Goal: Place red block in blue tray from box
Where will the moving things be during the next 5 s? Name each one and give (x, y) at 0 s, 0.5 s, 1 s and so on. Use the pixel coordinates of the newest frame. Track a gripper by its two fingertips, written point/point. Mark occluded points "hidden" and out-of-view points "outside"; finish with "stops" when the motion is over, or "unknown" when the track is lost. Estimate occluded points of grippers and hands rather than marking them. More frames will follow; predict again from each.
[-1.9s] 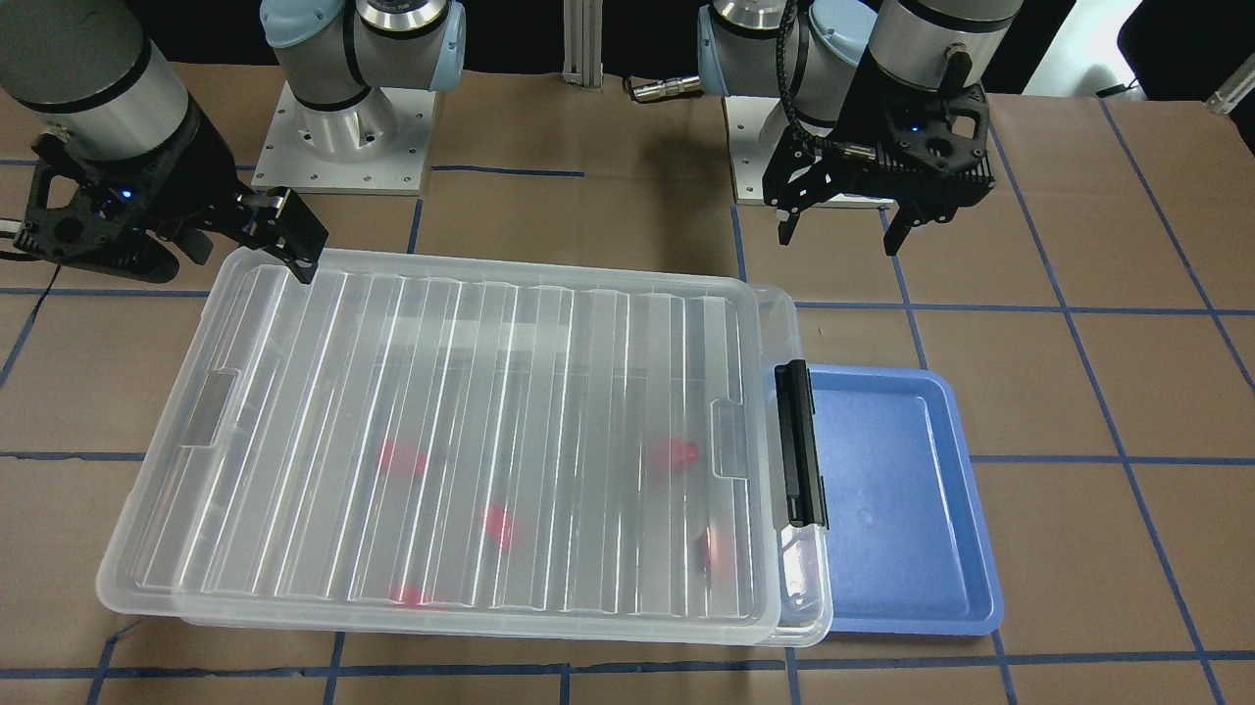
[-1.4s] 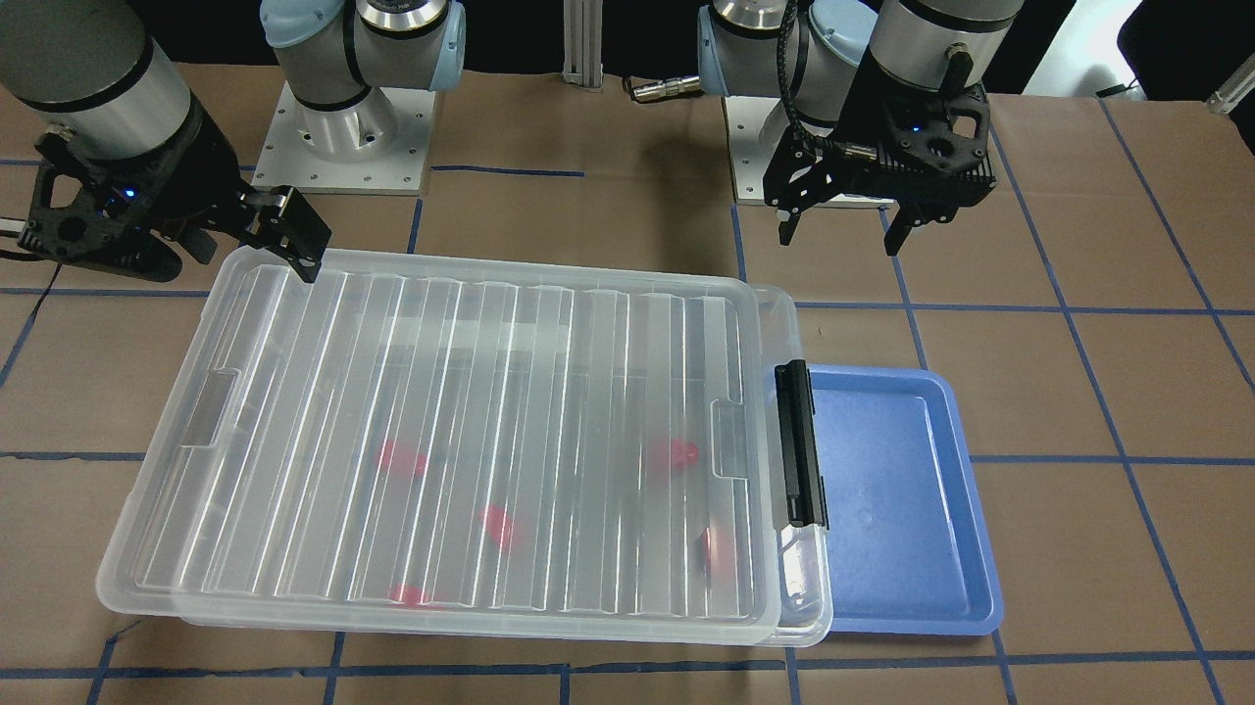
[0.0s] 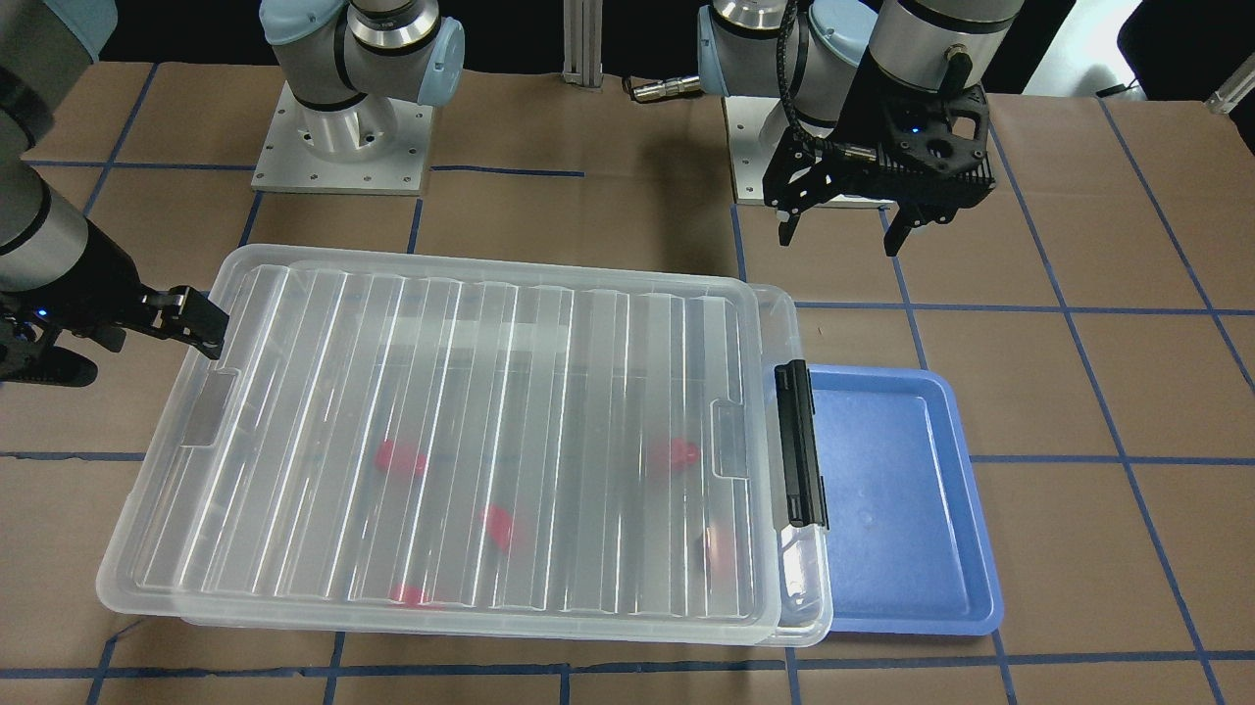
clear ribbed plastic lid: (465, 441) (465, 441) (442, 439) (406, 436) (370, 433) (328, 430) (286, 427) (274, 425) (266, 423) stops
robot's left gripper: (884, 250)/(788, 240) (884, 250)/(788, 240) (884, 250)/(788, 240) (883, 257)/(787, 238) (875, 281)/(792, 231) (852, 300)/(811, 228) (857, 328)/(843, 252) (783, 405)/(779, 328) (707, 468)/(713, 394) (680, 495)/(689, 425) (674, 496)/(682, 435)
robot's right gripper: (218, 350)/(127, 343) (212, 366)/(126, 359) (209, 365)/(124, 359) (175, 363)/(84, 363) (120, 355)/(27, 356) (72, 343)/outside (34, 332)/outside (3, 317)/outside outside (33, 285)/outside (207, 274)/(106, 251)

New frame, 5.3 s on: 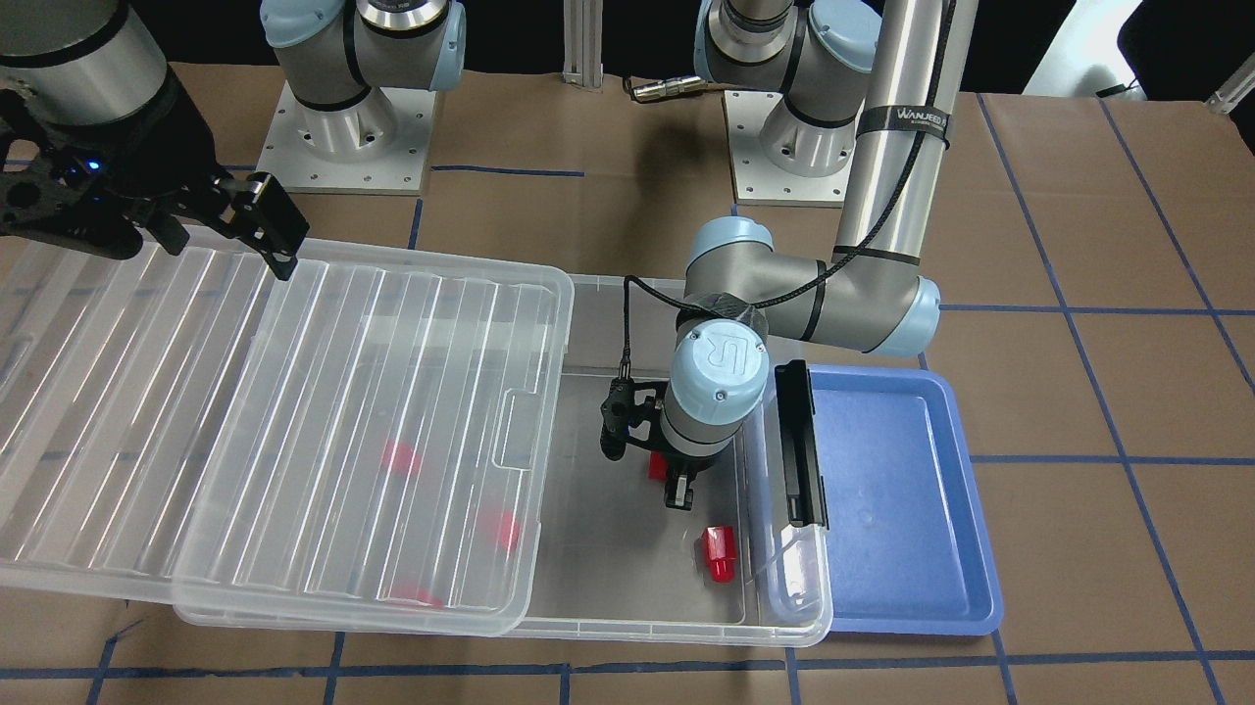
clear ribbed plastic lid: (257, 421) (257, 421) (257, 421) (257, 421) (257, 421) (257, 421) (257, 421) (257, 421) (262, 422) (291, 426) (321, 430)
red block: (671, 464) (693, 440) (726, 425) (788, 433) (850, 441) (868, 448) (853, 454) stops
robot's left gripper: (674, 488)/(679, 449) (681, 474)/(683, 447) (751, 438)/(749, 409) (858, 437)/(851, 408) (896, 455)/(890, 428) (868, 468)/(864, 443) (859, 470)/(856, 442) (866, 480)/(858, 421) (877, 439)/(865, 371) (851, 363)/(828, 293) (872, 312)/(821, 251)
robot's right gripper: (280, 271)/(181, 247) (308, 271)/(210, 249) (310, 272)/(211, 250) (300, 275)/(201, 252) (177, 280)/(74, 259) outside outside outside outside (12, 331)/outside (36, 337)/outside

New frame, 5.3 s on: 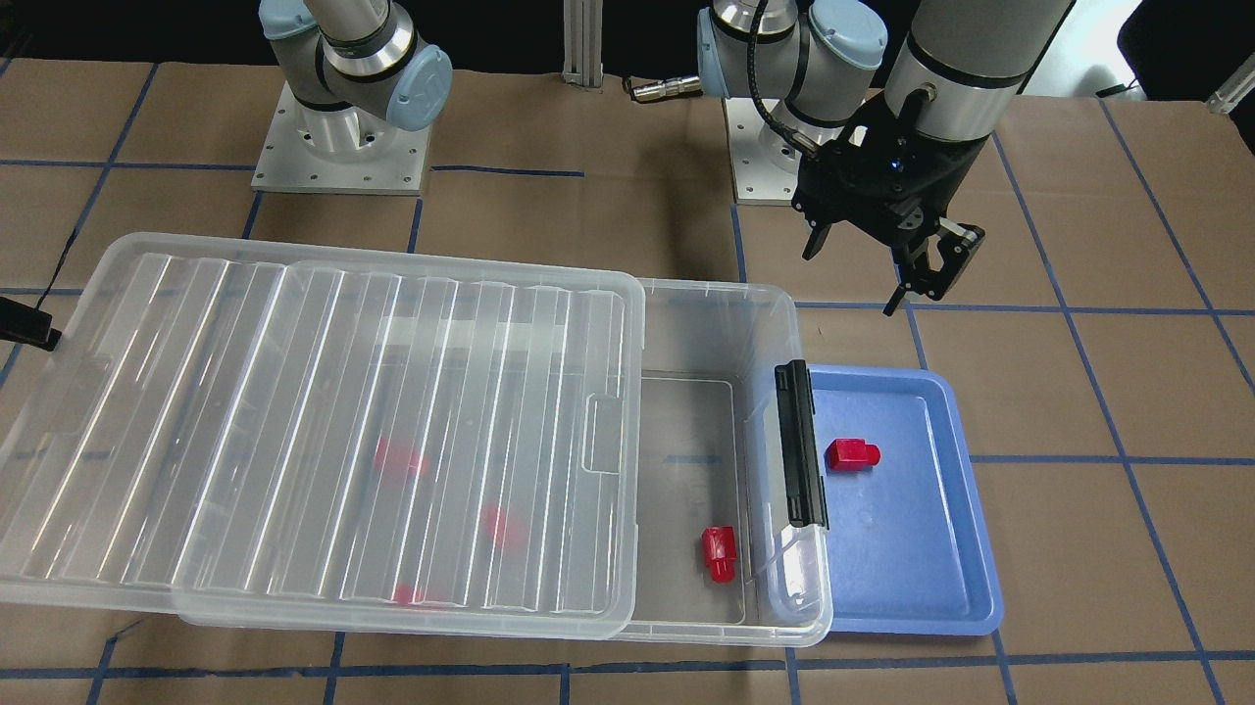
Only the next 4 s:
clear ribbed plastic lid: (337, 433) (381, 436) (425, 439) (460, 441) stops
robot's left gripper: (888, 306)/(813, 257) (908, 273)/(809, 257) (909, 250)/(812, 243) stops
robot's right gripper: (54, 341)/outside (94, 341)/(8, 338) (144, 340)/(58, 337) (185, 345)/(99, 346) (201, 350)/(114, 353) (213, 342)/(117, 341) (285, 311)/(184, 299) (342, 274)/(242, 262) (329, 270)/(231, 257)

